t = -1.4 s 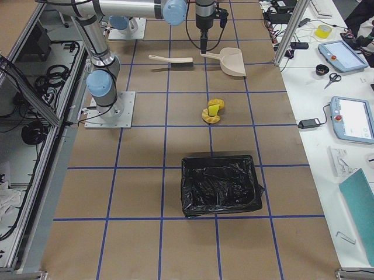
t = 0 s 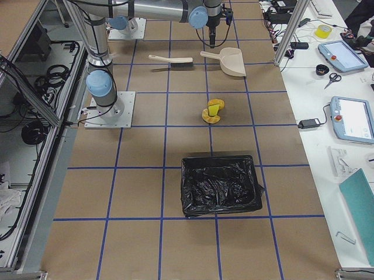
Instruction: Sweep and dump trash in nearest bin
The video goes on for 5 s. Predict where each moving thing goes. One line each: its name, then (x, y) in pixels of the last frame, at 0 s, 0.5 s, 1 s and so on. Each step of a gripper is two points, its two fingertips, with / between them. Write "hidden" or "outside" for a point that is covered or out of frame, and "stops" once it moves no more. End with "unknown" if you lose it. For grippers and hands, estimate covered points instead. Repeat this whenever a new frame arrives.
robot's left gripper: outside/(197, 2) outside/(190, 6) (184, 5)/(182, 12) (178, 13)/(175, 21) (172, 28)/(170, 35) (168, 35)/(166, 43) (166, 42)/(165, 50) (163, 48)/(161, 56) (162, 51)/(160, 59) (161, 55)/(159, 61) (160, 57)/(160, 61)
robot's right gripper: (212, 36)/(212, 48) (221, 38)/(221, 49) (215, 44)/(217, 54) (211, 50)/(212, 59) (209, 51)/(210, 60) (208, 54)/(209, 61) (208, 54)/(209, 60) (207, 56)/(208, 61) (208, 57)/(208, 59) (208, 58)/(208, 59) (207, 56)/(208, 62)

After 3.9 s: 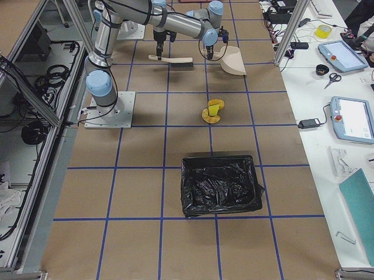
beige dustpan: (228, 60) (229, 60) (229, 60) (229, 60) (229, 60) (233, 59) (237, 57) (241, 56) (241, 66) (240, 80) (238, 94)
beige hand brush with black bristles: (173, 61) (173, 61) (173, 61) (172, 58) (171, 55) (174, 49) (177, 42) (180, 36) hidden hidden hidden
robot's left gripper: (162, 51)/(160, 59) (161, 54)/(159, 61) (160, 57)/(160, 61) (160, 57)/(160, 60) (158, 53)/(158, 56) (157, 45)/(157, 48) (160, 39)/(160, 42) (166, 33)/(166, 36) (179, 25)/(180, 28) (192, 28)/(194, 30) (199, 42)/(201, 44)
robot's right gripper: (208, 57)/(208, 59) (208, 58)/(208, 59) (207, 56)/(208, 62) (208, 55)/(209, 61) (209, 55)/(209, 60) (209, 55)/(209, 60) (210, 55)/(210, 59) (217, 52)/(218, 55) (223, 61)/(224, 64) (226, 77)/(229, 81) (223, 96)/(227, 99)

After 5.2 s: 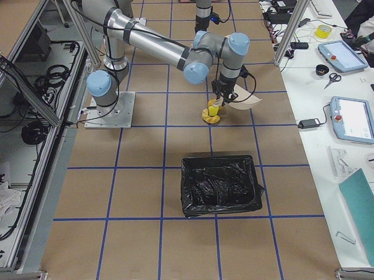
beige dustpan: (238, 98) (230, 111) (223, 123) (217, 133) (212, 133) (211, 133) (211, 131) (211, 129) (211, 127) (211, 125) (211, 124)
beige hand brush with black bristles: hidden hidden hidden (211, 71) (208, 80) (207, 86) (207, 91) (206, 97) (205, 103) (202, 106) (198, 107)
curved croissant piece: (210, 117) (210, 117) (210, 117) (210, 117) (210, 117) (210, 117) (210, 117) (208, 118) (205, 120) (203, 121) (202, 121)
orange oval bread roll: (216, 104) hidden hidden hidden hidden hidden hidden hidden hidden (224, 117) (223, 118)
robot's left gripper: (200, 45)/(202, 47) (201, 56)/(203, 58) (199, 65)/(201, 68) (196, 75)/(199, 77) (194, 86)/(196, 88) (191, 90)/(193, 93) (193, 95)/(195, 97) (194, 101)/(196, 103) (195, 106)/(196, 109) (191, 110)/(192, 112) (187, 111)/(188, 114)
robot's right gripper: (218, 101)/(223, 105) (208, 115)/(214, 117) (209, 135)/(216, 137) (210, 147)/(217, 148) (207, 148)/(213, 149) (206, 147)/(212, 148) (207, 146)/(213, 147) (208, 144)/(214, 145) stops

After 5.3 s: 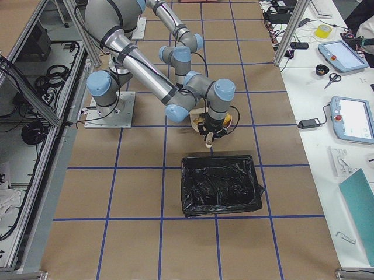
beige dustpan: (211, 123) (211, 121) (213, 118) (216, 114) (221, 107) (226, 104) (228, 112) (227, 124) (224, 140) (222, 158) (219, 176)
beige hand brush with black bristles: (196, 108) (196, 103) (201, 92) (209, 77) (209, 61) (206, 49) (194, 50) (187, 52) (184, 54) (182, 55) (181, 57)
curved croissant piece: (201, 121) (202, 119) (202, 115) (204, 110) (208, 103) (212, 100) (214, 108) (213, 120) (209, 137) (206, 155) (203, 173)
orange oval bread roll: (223, 119) (223, 118) (225, 114) (228, 109) (234, 103) (239, 101) (243, 109) (244, 121) (242, 136) (240, 153) (237, 171)
robot's left gripper: (186, 113)/(186, 115) (185, 113)/(186, 115) (182, 104)/(183, 106) (194, 79)/(195, 82) (201, 56)/(202, 58) (190, 45)/(190, 47) (178, 45)/(178, 47) (172, 48)/(172, 51) (172, 49)/(171, 52) stops
robot's right gripper: (205, 140)/(212, 141) (206, 137)/(212, 139) (207, 137)/(213, 138) (209, 131)/(216, 133) (213, 123)/(219, 125) (215, 120)/(222, 122) (216, 131)/(223, 134) (219, 149)/(227, 151) (215, 168)/(223, 169) (209, 189)/(218, 190) (212, 203)/(222, 205)

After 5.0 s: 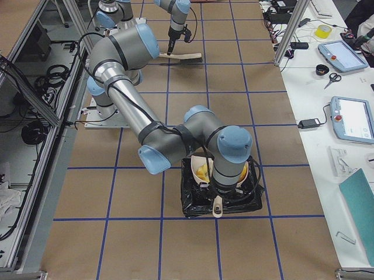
beige dustpan: (219, 177) (218, 184) (216, 191) (218, 186) (219, 182) (235, 149) (251, 113) (256, 89) (256, 72) (254, 64) (251, 56)
curved croissant piece: (203, 173) (200, 177) (198, 181) hidden hidden hidden (206, 180) stops
yellow sponge piece: (213, 170) (212, 175) (212, 180) hidden hidden hidden (219, 183) stops
orange oval bread roll: (237, 171) hidden hidden hidden hidden hidden (227, 172) stops
robot's left gripper: (170, 50)/(169, 53) (173, 46)/(172, 52) (192, 27)/(192, 35) outside/(207, 3) outside outside outside outside stops
robot's right gripper: (213, 204)/(222, 205) (213, 213)/(223, 214) (216, 215)/(226, 216) (218, 217)/(228, 217) (217, 204)/(227, 205) (221, 166)/(230, 169) (227, 123)/(234, 126) (231, 93)/(236, 97) (233, 69)/(236, 73) (236, 60)/(238, 64) (229, 53)/(230, 57)

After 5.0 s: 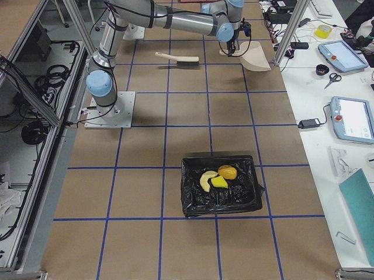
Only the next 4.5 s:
beige dustpan: (251, 55) (241, 57) (234, 59) (233, 59) (230, 60) (228, 60) stops
robot's right gripper: (229, 53)/(230, 57) (217, 56)/(218, 59) (215, 54)/(216, 58) (213, 56)/(214, 59) (211, 54)/(211, 58) (207, 55)/(208, 59) stops

